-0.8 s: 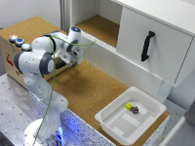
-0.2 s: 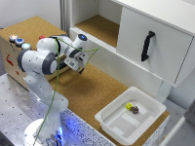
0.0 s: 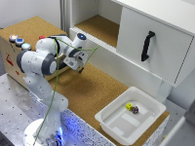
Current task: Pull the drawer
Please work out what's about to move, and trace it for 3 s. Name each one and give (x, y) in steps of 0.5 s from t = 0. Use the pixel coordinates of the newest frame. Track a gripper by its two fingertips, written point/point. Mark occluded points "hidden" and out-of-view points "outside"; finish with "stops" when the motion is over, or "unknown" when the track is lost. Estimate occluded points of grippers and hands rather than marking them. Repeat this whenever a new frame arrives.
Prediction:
wooden drawer with black handle: (55, 62) (55, 62) (55, 62) (55, 62) (56, 63) (58, 64) (61, 66)
gripper: (77, 66)/(69, 60) (75, 63)/(67, 57) (73, 66)/(65, 60) (73, 67)/(66, 60) (72, 65)/(69, 62) (73, 65)/(71, 63) (77, 68)/(76, 66)

